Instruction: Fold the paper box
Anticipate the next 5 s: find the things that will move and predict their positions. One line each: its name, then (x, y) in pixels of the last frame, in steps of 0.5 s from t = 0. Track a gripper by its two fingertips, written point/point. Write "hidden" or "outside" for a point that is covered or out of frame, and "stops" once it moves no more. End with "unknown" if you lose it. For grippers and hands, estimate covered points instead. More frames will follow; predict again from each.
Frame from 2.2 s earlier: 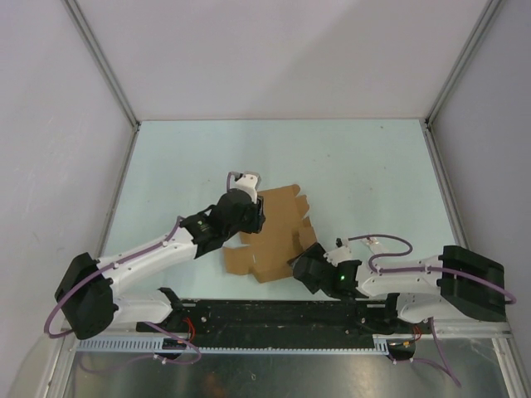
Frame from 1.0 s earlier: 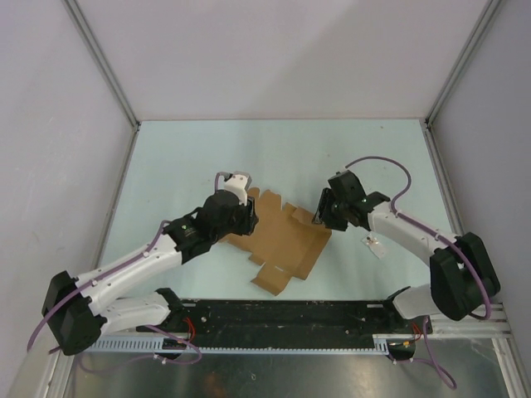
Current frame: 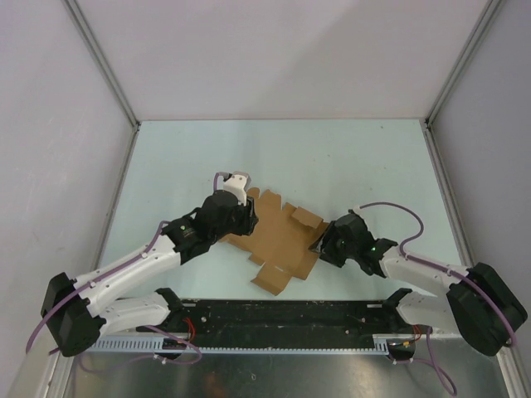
brown cardboard box blank: (279, 239) (277, 235) (280, 222) (284, 245) (296, 244) (291, 249) stops
robot's left gripper: (246, 215)/(256, 218) (246, 216)/(256, 218) (248, 218)/(257, 221) (249, 222)/(258, 225) (251, 249)/(259, 253) (261, 244)/(268, 248) (261, 252)/(267, 255) stops
robot's right gripper: (310, 248)/(320, 256) (311, 248)/(311, 248) (318, 218)/(318, 218) (320, 227)/(320, 227) (326, 223)/(326, 223) (318, 224)/(318, 224) (310, 218)/(319, 215) (330, 223)/(344, 226) (340, 259)/(346, 262) (338, 274)/(349, 281) (329, 268)/(340, 274)

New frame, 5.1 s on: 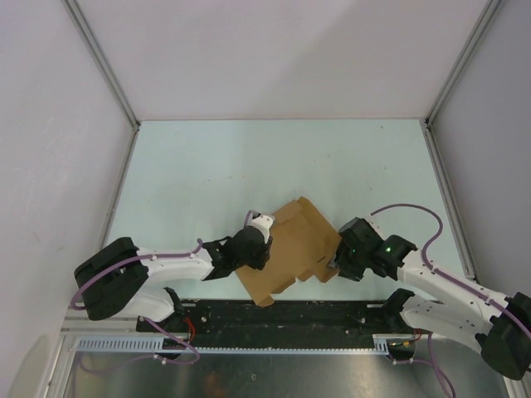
robot's right gripper: (328, 267)/(339, 273) (319, 259)/(330, 266) (317, 259)/(328, 265) (319, 256)/(330, 263) (332, 265)/(350, 277) (327, 265)/(344, 277) (318, 256)/(334, 269) (316, 252)/(332, 264) (309, 243)/(324, 255) (306, 242)/(322, 255) (303, 240)/(319, 252)

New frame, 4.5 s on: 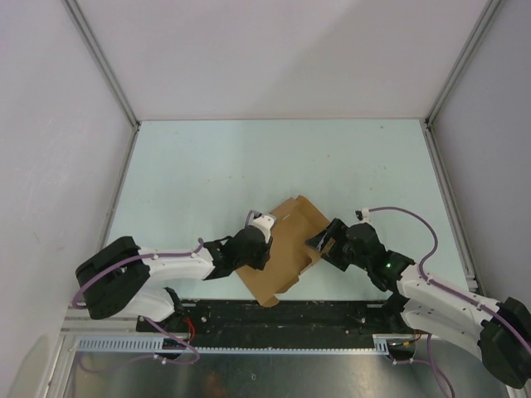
robot's left gripper: (264, 254)/(269, 257) (265, 254)/(270, 256) (266, 254)/(270, 256) (266, 254)/(270, 256) (265, 254)/(269, 256) (255, 209)/(270, 214) (249, 185)/(263, 187) (257, 187)/(270, 188) (258, 187)/(270, 189) (257, 188)/(269, 190) (255, 192)/(267, 194)
robot's right gripper: (306, 242)/(322, 255) (303, 240)/(319, 252) (302, 240)/(318, 252) (301, 239)/(317, 251) (324, 226)/(339, 239) (333, 235)/(351, 251) (331, 234)/(349, 251) (330, 231)/(347, 248) (332, 228)/(346, 243) (336, 228)/(347, 240) (337, 229)/(340, 231)

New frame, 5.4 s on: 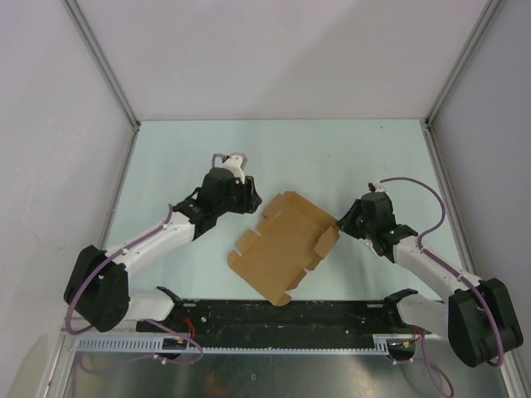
robot's left gripper: (249, 198)/(260, 200) (244, 201)/(255, 203) (239, 207)/(249, 208) (235, 200)/(245, 200) (235, 201)/(245, 202) (237, 203)/(246, 204) (237, 204)/(247, 204) (238, 204)/(247, 205) (238, 204)/(247, 205) (230, 198)/(254, 199) (220, 197)/(244, 194)
robot's right gripper: (337, 223)/(339, 224) (332, 224)/(332, 224) (337, 217)/(337, 217) (332, 220)/(332, 220) (329, 219)/(337, 218) (331, 198)/(345, 199) (335, 211)/(349, 217) (337, 225)/(348, 232) (331, 225)/(334, 227) (333, 220)/(333, 220) (328, 212)/(328, 212)

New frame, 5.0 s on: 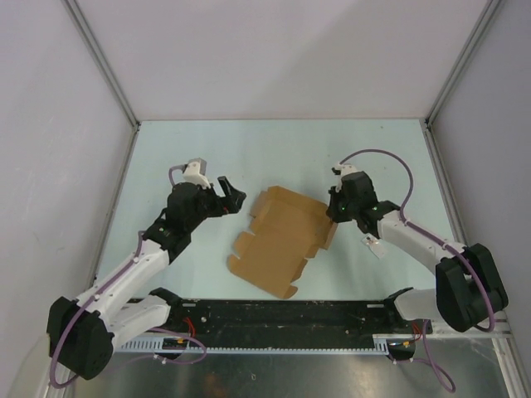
robot's left gripper: (220, 197)/(244, 194) (215, 208)/(237, 206) (219, 205)/(240, 204) (229, 206)/(249, 209) (227, 203)/(244, 207) (237, 206)/(249, 214) (243, 213)/(254, 221) (249, 206)/(260, 214) (254, 213)/(262, 221) (258, 217)/(264, 223) (259, 216)/(266, 223)
robot's right gripper: (328, 212)/(328, 212) (320, 205)/(320, 205) (325, 200)/(325, 200) (324, 214)/(324, 214) (328, 208)/(328, 208) (332, 209)/(332, 209) (329, 212)/(329, 212) (328, 214)/(328, 214) (328, 214)/(328, 214) (328, 214)/(328, 214) (323, 220)/(325, 218)

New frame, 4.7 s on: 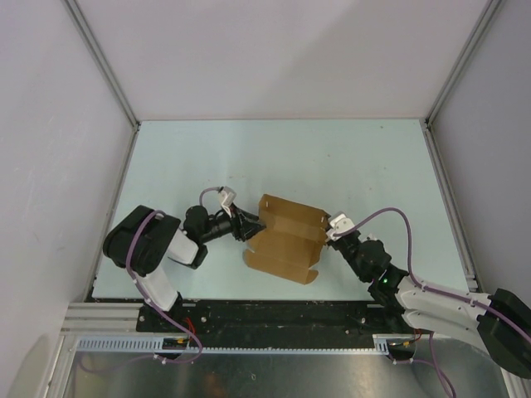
brown cardboard box blank: (287, 238) (285, 237) (287, 235) (288, 234) (288, 234) (288, 234) (288, 234) (287, 233) (285, 232) (283, 219) (292, 204)
robot's left gripper: (260, 217)/(266, 224) (259, 216)/(265, 223) (258, 214)/(265, 221) (253, 204)/(261, 210) (251, 206)/(259, 212) (249, 206)/(258, 212) (248, 206)/(258, 212) (248, 207)/(257, 212) (247, 207)/(257, 212) (244, 203)/(254, 208) (241, 200)/(251, 205)
robot's right gripper: (327, 215)/(327, 215) (322, 221)/(326, 218) (326, 209)/(333, 206) (318, 166)/(330, 162) (318, 170)/(325, 168) (307, 188)/(313, 185) (308, 190)/(313, 188) (306, 194)/(309, 192) (306, 194)/(306, 194) (308, 184)/(308, 184) (318, 173)/(318, 173)

